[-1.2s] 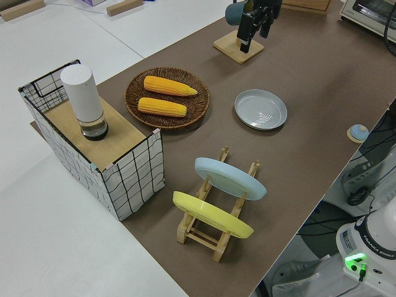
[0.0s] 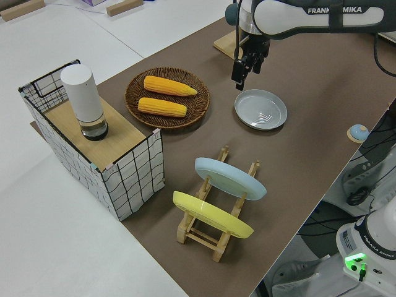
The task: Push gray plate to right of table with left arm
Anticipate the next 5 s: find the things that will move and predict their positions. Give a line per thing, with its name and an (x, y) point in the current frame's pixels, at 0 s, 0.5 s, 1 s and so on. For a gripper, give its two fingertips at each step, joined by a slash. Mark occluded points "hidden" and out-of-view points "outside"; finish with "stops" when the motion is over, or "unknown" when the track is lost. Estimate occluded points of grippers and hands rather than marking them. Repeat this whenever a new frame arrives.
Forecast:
gray plate: (260, 110) (260, 110) (261, 109) (261, 109) (262, 108) (262, 107) (261, 106) (261, 105) (264, 100) (269, 92) (284, 80)
black robot gripper: (239, 89)/(256, 73) (235, 106)/(251, 90) (234, 117)/(247, 102) (237, 119)/(247, 108) (241, 121)/(247, 115) (244, 121)/(247, 118) (245, 120)/(247, 117) (246, 120)/(248, 117) (251, 115)/(253, 112) (260, 106)/(261, 103) (278, 95)/(279, 92)

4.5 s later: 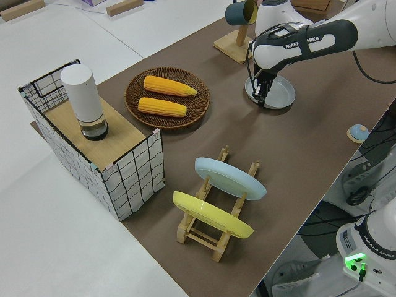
gray plate: (270, 91) (285, 79) (299, 72) (313, 65) (327, 59) (329, 58) (332, 57) stops
black robot gripper: (260, 106)/(262, 103) (279, 94)/(280, 91) (295, 87)/(296, 84) (311, 80)/(312, 77) (327, 73)/(327, 70) (329, 73)/(330, 68) (332, 74)/(334, 66) (334, 73)/(336, 62) (324, 54)/(327, 44) (310, 40)/(315, 28) (293, 30)/(302, 17)

